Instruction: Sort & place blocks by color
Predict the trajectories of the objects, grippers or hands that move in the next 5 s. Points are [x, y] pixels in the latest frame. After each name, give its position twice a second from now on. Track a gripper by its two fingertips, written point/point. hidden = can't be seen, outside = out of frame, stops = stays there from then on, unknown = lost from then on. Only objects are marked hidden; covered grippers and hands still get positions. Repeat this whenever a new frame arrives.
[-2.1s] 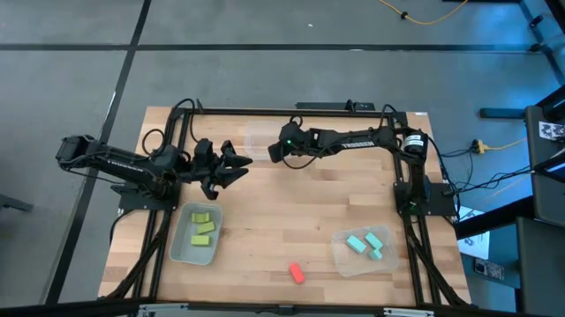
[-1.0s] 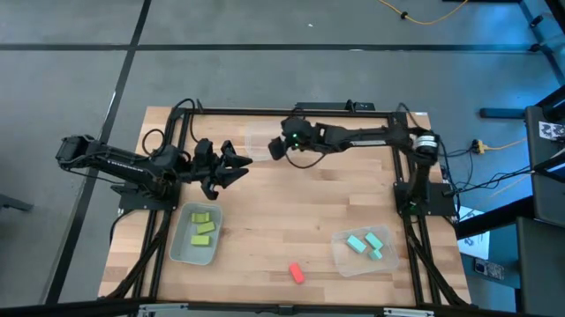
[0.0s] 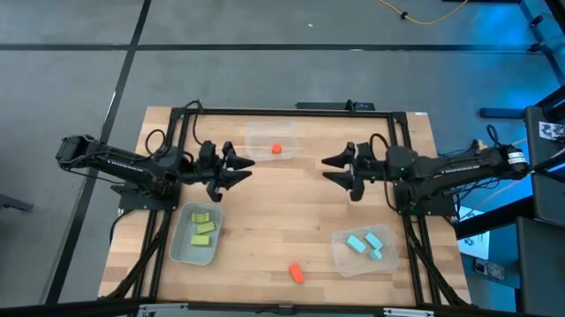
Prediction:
robot's left gripper: [254, 163]/[252, 172] [259, 174]/[258, 184] [259, 174]/[258, 183] [240, 177]/[240, 187] [223, 179]/[220, 188] stops

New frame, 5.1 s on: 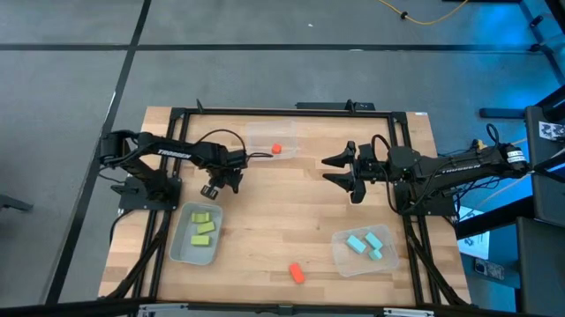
long red block: hidden hidden [266, 155] [269, 170] [271, 166] [272, 148] hidden hidden hidden [264, 141] [264, 141]
robot's left gripper: [225, 182]/[224, 184] [244, 172]/[244, 174] [271, 151]/[271, 153] [275, 168]/[276, 171] [275, 168]/[276, 171] [273, 125]/[275, 127] [272, 126]/[274, 128] [271, 141]/[272, 143] [269, 139]/[271, 142] [268, 137]/[272, 143] [277, 130]/[281, 137]

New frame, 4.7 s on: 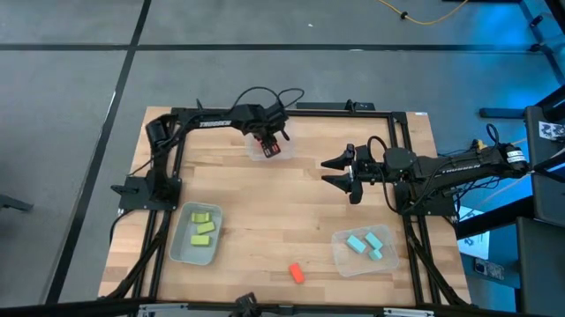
robot's left gripper: [268, 135]/[271, 142] [284, 129]/[287, 136] [257, 157]/[257, 166] [250, 159]/[249, 168] stops
robot's right gripper: [322, 177]/[322, 165] [322, 178]/[322, 165] [322, 178]/[322, 165] [322, 178]/[322, 165] [321, 181]/[320, 173] [307, 241]/[313, 232] [294, 262]/[306, 255] [293, 269]/[306, 263] [291, 274]/[303, 269] [296, 269]/[308, 262] [297, 260]/[309, 253]

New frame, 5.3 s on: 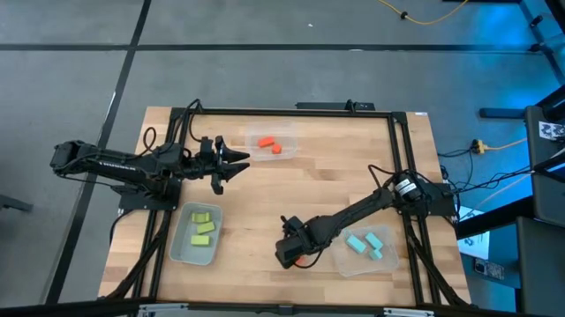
long red block: [298, 256] [292, 238] hidden [290, 240] [290, 241] [290, 241] [290, 242] [292, 245] hidden [322, 191] [318, 172]
robot's right gripper: [293, 251]/[305, 242] [286, 231]/[297, 221] [283, 238]/[295, 229] [285, 239]/[297, 231] [287, 240]/[298, 232] [290, 245]/[300, 236] [291, 245]/[300, 237] [301, 242]/[306, 236] [325, 216]/[329, 210] [319, 195]/[319, 190] [318, 181]/[318, 176]

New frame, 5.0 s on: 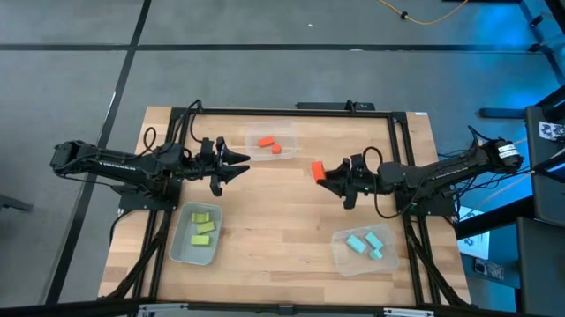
long red block: [318, 172] [313, 160] [290, 133] [285, 132] [286, 133] [288, 138] stops
robot's left gripper: [250, 158]/[250, 166] [249, 156]/[249, 164] [247, 151]/[246, 159] [246, 150]/[246, 158] [246, 150]/[246, 158] [246, 150]/[246, 158] [246, 150]/[246, 158] [247, 151]/[246, 159] [243, 151]/[242, 158] [216, 153]/[216, 153] [212, 161]/[212, 161]
robot's right gripper: [318, 181]/[318, 176] [313, 170]/[315, 165] [284, 136]/[289, 132] [283, 139]/[289, 137] [281, 137]/[289, 135] [277, 133]/[288, 129] [308, 149]/[313, 139] [329, 165]/[325, 153] stops

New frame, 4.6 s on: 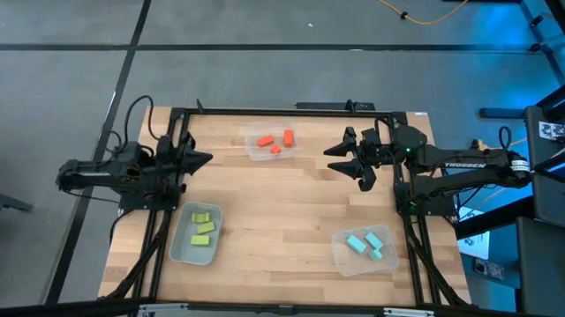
robot's left gripper: [214, 156]/[214, 156] [215, 163]/[215, 163] [221, 170]/[221, 170] stops
robot's right gripper: [329, 165]/[325, 153] [328, 163]/[324, 151] [329, 161]/[325, 152] [353, 166]/[353, 166] [363, 174]/[363, 174] [360, 182]/[360, 182] [355, 193]/[355, 193] stops

